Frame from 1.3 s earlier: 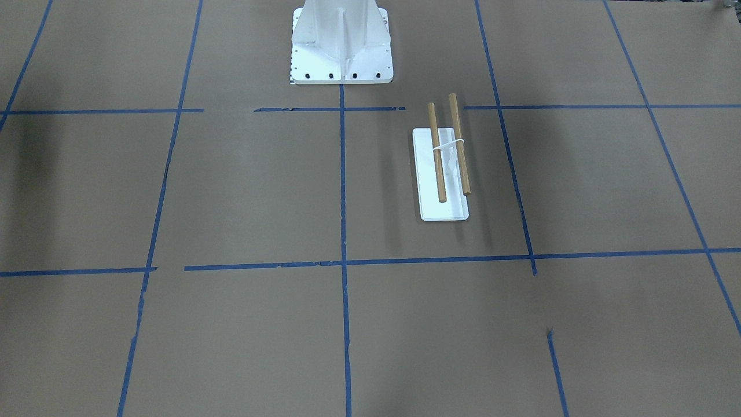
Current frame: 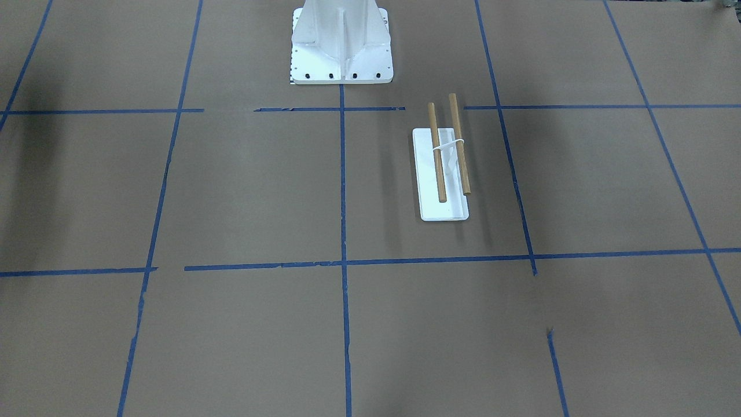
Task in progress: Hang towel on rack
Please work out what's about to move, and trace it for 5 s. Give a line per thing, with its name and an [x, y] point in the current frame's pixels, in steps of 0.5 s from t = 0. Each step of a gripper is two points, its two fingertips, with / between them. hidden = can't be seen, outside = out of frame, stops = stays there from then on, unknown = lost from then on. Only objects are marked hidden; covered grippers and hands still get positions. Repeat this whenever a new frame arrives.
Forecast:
purple towel: hidden hidden hidden hidden hidden hidden hidden [8, 148] [49, 157] [132, 169] [219, 169]
robot's left gripper: outside outside outside outside outside outside outside outside outside [670, 181]/[634, 170] [537, 168]/[509, 164]
robot's right gripper: outside outside outside outside outside outside outside outside outside [102, 122]/[101, 122] [228, 109]/[228, 109]

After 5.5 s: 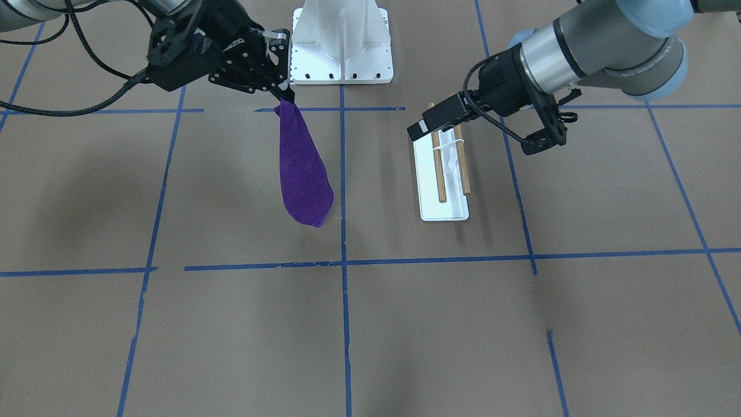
purple towel: [303, 169] [323, 163] [342, 157] [337, 153] [338, 152] [341, 150] [359, 149] [406, 149] [424, 151] [442, 153] [444, 154]
robot's left gripper: [435, 130]/[406, 138] [386, 127]/[354, 140] [364, 121]/[331, 136] [345, 116]/[314, 129] [328, 124]/[323, 127] [328, 125]/[327, 126] [356, 118]/[355, 118] [429, 110]/[429, 110] [492, 120]/[491, 119] [508, 147]/[506, 146] [530, 172]/[512, 168]
robot's right gripper: [292, 101]/[292, 101] [319, 93]/[318, 93] [336, 92]/[335, 93] [340, 92]/[340, 92] [340, 95]/[340, 96] [340, 96]/[338, 97] [313, 86]/[276, 112] [224, 104]/[180, 131] [197, 119]/[153, 143] [185, 129]/[141, 150] [150, 151]/[107, 164]

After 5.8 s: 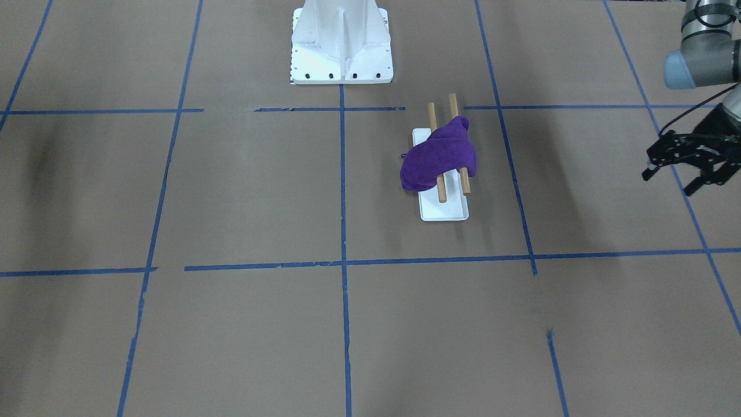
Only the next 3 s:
robot's left gripper: [682, 196]/[642, 181] outside outside outside outside stops

